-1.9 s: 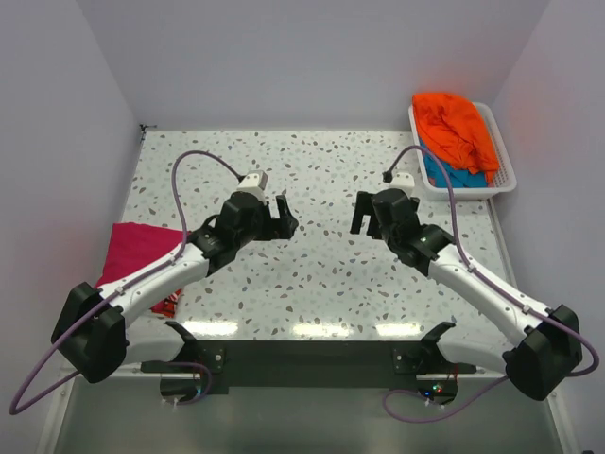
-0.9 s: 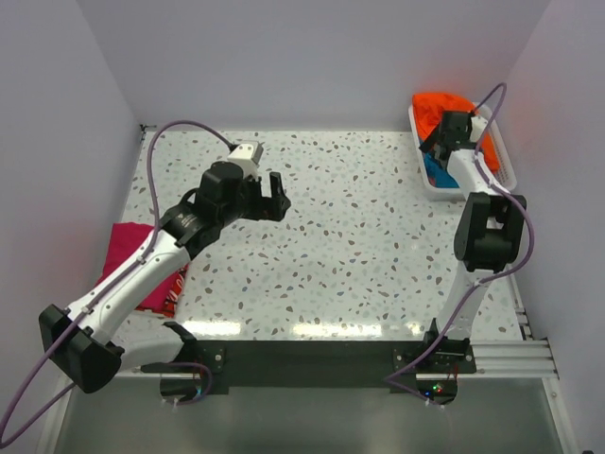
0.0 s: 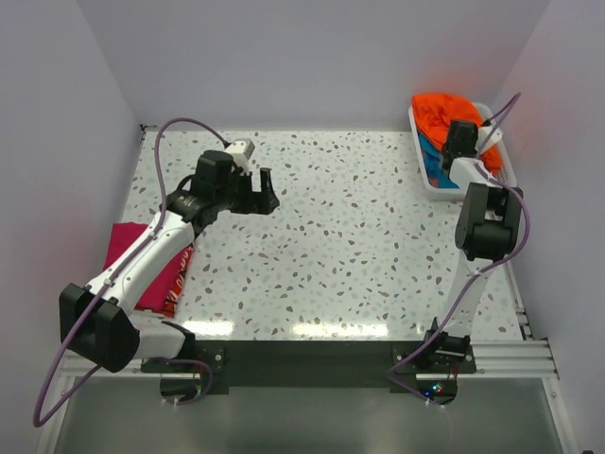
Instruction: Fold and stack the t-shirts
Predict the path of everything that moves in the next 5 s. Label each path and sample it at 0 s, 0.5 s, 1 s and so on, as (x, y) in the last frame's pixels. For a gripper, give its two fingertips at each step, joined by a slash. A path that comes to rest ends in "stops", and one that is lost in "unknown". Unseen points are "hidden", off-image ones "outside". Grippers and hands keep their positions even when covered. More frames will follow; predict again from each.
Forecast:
orange t-shirt: (456, 133) (454, 134) (454, 135) (449, 154) (376, 164) (329, 207) (335, 227) (337, 227) (329, 222) (317, 205) (306, 181)
robot's left gripper: (248, 200)/(278, 202) (249, 202)/(278, 204) (248, 204)/(278, 206) (247, 204)/(276, 207) (244, 206)/(272, 205) (244, 210)/(271, 206) (257, 267)/(280, 268) (253, 268)/(276, 269) (272, 246)/(272, 246) (211, 152)/(211, 152) (197, 110)/(197, 110)
robot's right gripper: (457, 157)/(458, 159) (458, 142)/(472, 156) (459, 156)/(459, 156) (445, 133)/(446, 133) (380, 82)/(381, 82) (355, 112)/(376, 117) (355, 236)/(377, 239) (339, 270)/(360, 272) (360, 264)/(360, 264) (426, 179)/(426, 179) (402, 115)/(402, 115)

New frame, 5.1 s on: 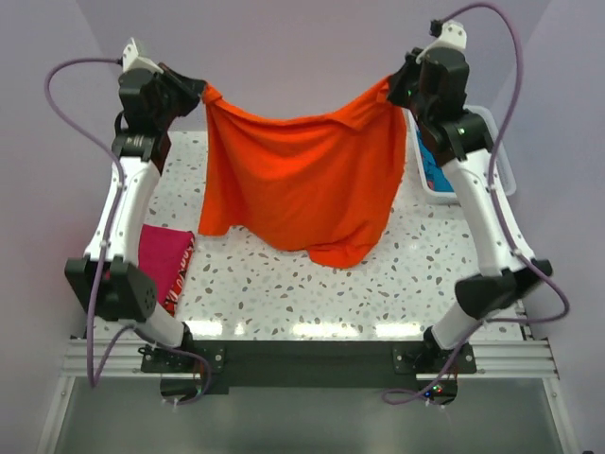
orange t-shirt: (302, 175) (313, 111) (308, 201) (305, 226) (302, 239) (303, 234) (304, 218) (304, 210) stops
robot's left gripper: (203, 81)/(203, 81) (185, 55)/(185, 55) (228, 255)/(230, 253) (200, 256)/(214, 241) (214, 218)/(227, 205) (221, 199)/(232, 189) (234, 171)/(247, 160) (239, 159)/(259, 145) (218, 158)/(238, 143) (208, 244)/(227, 230) (197, 260)/(213, 246)
robot's right gripper: (393, 77)/(393, 77) (431, 62)/(431, 62) (392, 266)/(397, 268) (382, 270)/(402, 281) (356, 193)/(377, 200) (355, 182)/(376, 185) (373, 167)/(393, 172) (368, 147)/(394, 154) (381, 178)/(409, 190) (385, 241)/(408, 253) (374, 276)/(390, 284)

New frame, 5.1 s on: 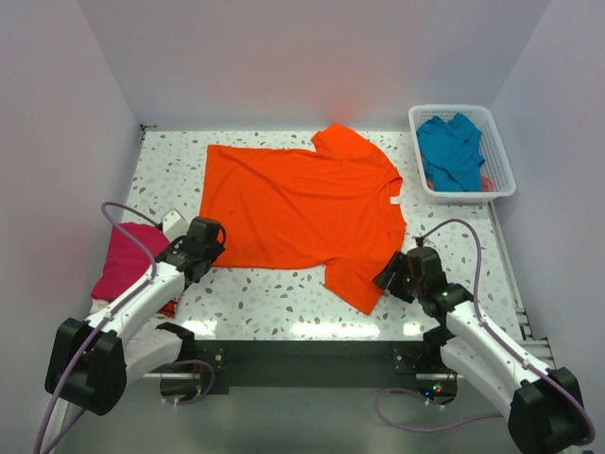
robot's left gripper: (196, 261)/(212, 247) (187, 265)/(200, 251) (198, 261)/(198, 260) (205, 255)/(205, 255) (206, 254)/(206, 254) (204, 256)/(204, 256) (204, 254)/(204, 254) (205, 253)/(205, 253) (205, 253)/(205, 253) (204, 253)/(204, 253) (197, 260)/(197, 260)
robot's right gripper: (374, 280)/(388, 287) (374, 281)/(383, 286) (380, 284)/(380, 284) (395, 280)/(395, 280) (386, 279)/(395, 285) (388, 290)/(401, 298) (387, 296)/(399, 303) (386, 300)/(397, 306) (386, 302)/(394, 306) (388, 283)/(388, 283) (391, 271)/(391, 271)

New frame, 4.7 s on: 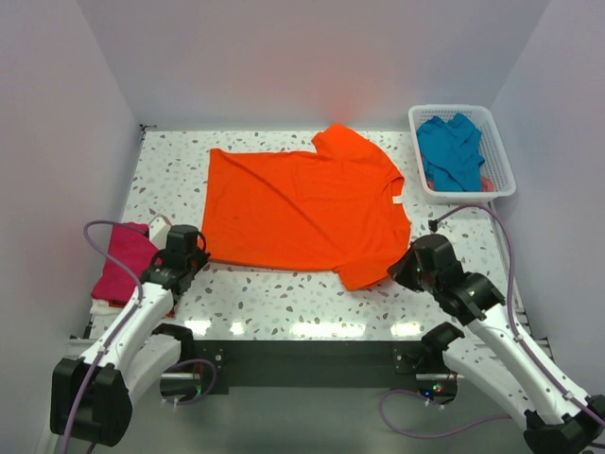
orange t-shirt: (308, 210) (305, 209) (305, 206) (305, 196) (305, 192) stops
robot's left gripper: (200, 254)/(200, 254) (194, 263)/(194, 263) (197, 247)/(197, 247) (198, 217)/(198, 217) (202, 206)/(202, 206) (204, 200)/(204, 200) (202, 200)/(202, 200) (202, 201)/(202, 201) (196, 204)/(211, 185) (205, 211)/(216, 199) (214, 219)/(222, 212)
robot's right gripper: (390, 270)/(390, 270) (395, 266)/(395, 266) (387, 249)/(387, 249) (381, 197)/(381, 197) (384, 178)/(384, 178) (380, 169)/(380, 169) (384, 167)/(384, 167) (383, 159)/(383, 159) (366, 161)/(379, 163) (353, 193)/(363, 194) (343, 198)/(354, 200)

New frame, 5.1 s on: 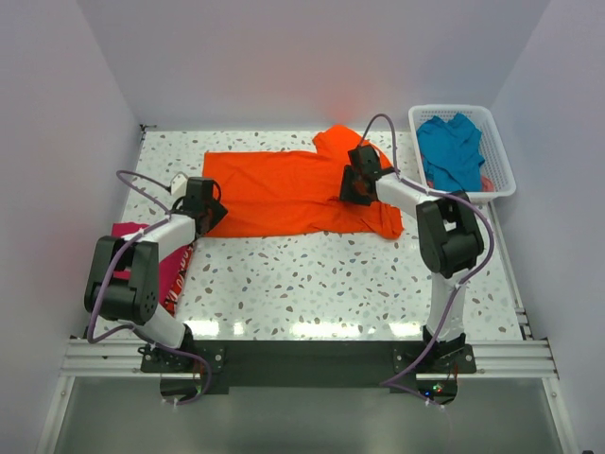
robot's left gripper: (214, 219)/(222, 211) (214, 219)/(221, 212) (214, 220)/(221, 212) (213, 220)/(221, 212) (213, 220)/(220, 212) (213, 220)/(220, 212) (213, 220)/(220, 212) (211, 222)/(219, 215) (203, 224)/(217, 210) (199, 239)/(209, 226) (194, 232)/(203, 219)
robot's right gripper: (342, 199)/(355, 201) (346, 197)/(350, 198) (345, 191)/(346, 192) (343, 186)/(345, 187) (338, 179)/(341, 179) (338, 174)/(344, 175) (353, 192)/(353, 192) (341, 189)/(344, 189) (344, 189)/(360, 190) (379, 226)/(392, 229) (385, 230)/(398, 234)

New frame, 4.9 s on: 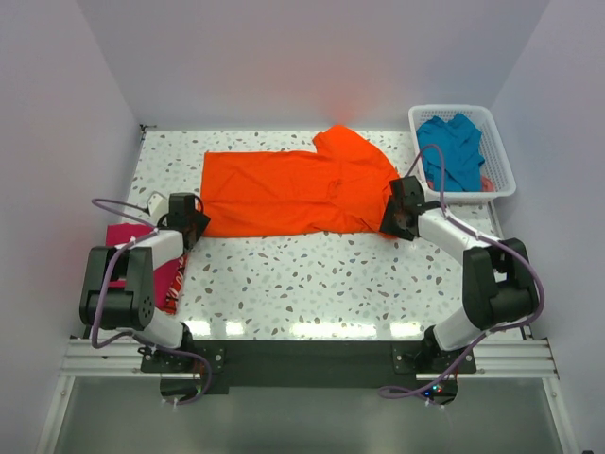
orange t-shirt: (303, 189) (303, 189) (302, 194) (302, 197) (302, 197) (302, 197) (302, 194) (302, 198) (302, 198) (304, 198) (312, 201)
robot's left gripper: (194, 233)/(202, 220) (199, 227)/(200, 224) (194, 233)/(194, 233) (195, 236)/(195, 236) (195, 237)/(195, 236) (195, 236)/(195, 236) (195, 237)/(196, 236) (196, 237)/(196, 237) (197, 237)/(197, 237) (197, 237)/(197, 236) (204, 241)/(204, 241)
robot's right gripper: (385, 231)/(398, 235) (390, 232)/(393, 233) (406, 221)/(406, 221) (402, 231)/(413, 235) (397, 239)/(407, 245) (403, 236)/(403, 237) (415, 218)/(416, 218) (402, 240)/(414, 246) (399, 243)/(408, 251) (407, 242)/(407, 242) (424, 239)/(424, 239)

